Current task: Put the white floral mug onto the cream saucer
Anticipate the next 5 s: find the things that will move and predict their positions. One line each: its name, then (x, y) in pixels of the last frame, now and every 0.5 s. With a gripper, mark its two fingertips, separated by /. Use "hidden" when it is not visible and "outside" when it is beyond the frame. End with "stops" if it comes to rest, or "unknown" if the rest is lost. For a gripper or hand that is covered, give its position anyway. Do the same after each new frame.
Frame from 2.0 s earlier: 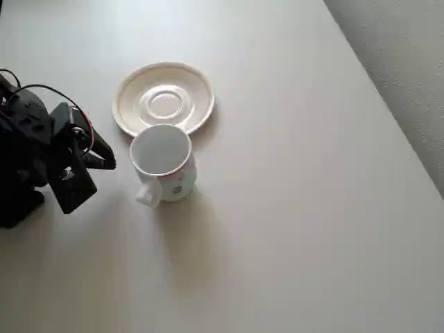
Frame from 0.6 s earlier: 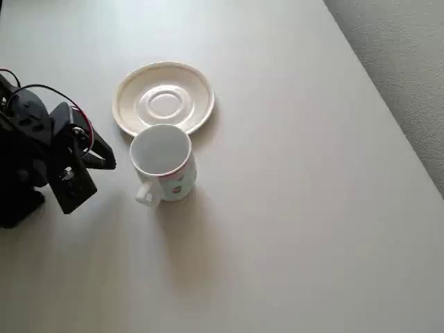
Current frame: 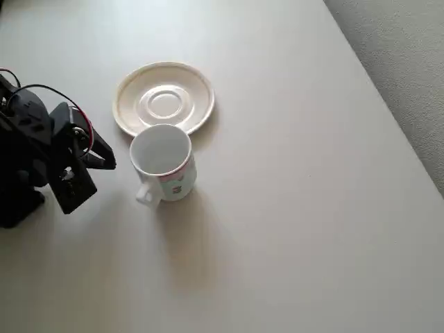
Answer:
white floral mug: (163, 164) (163, 164) (163, 164) (162, 166) (152, 143) (128, 82) (136, 85) (144, 87) (152, 90) (155, 86) (157, 83)
black robot gripper: (115, 164)/(113, 168) (121, 153)/(113, 163) (146, 135)/(125, 148) (146, 159)/(134, 166) (137, 149)/(131, 153) (113, 89)/(108, 94) (123, 91)/(117, 95) (133, 93)/(127, 97) (142, 95)/(137, 99) (146, 91)/(140, 95) (150, 85)/(141, 92)

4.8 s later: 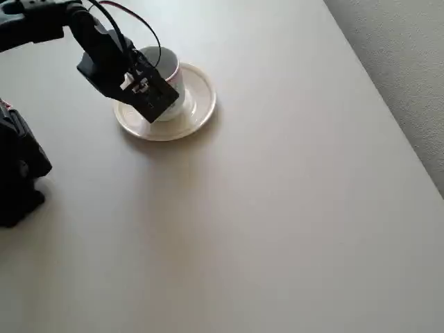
black robot gripper: (148, 89)/(142, 93) (154, 80)/(141, 90) (160, 70)/(141, 88) (166, 61)/(141, 85) (157, 72)/(131, 96) (129, 138)/(117, 149) (114, 170)/(111, 174) stops

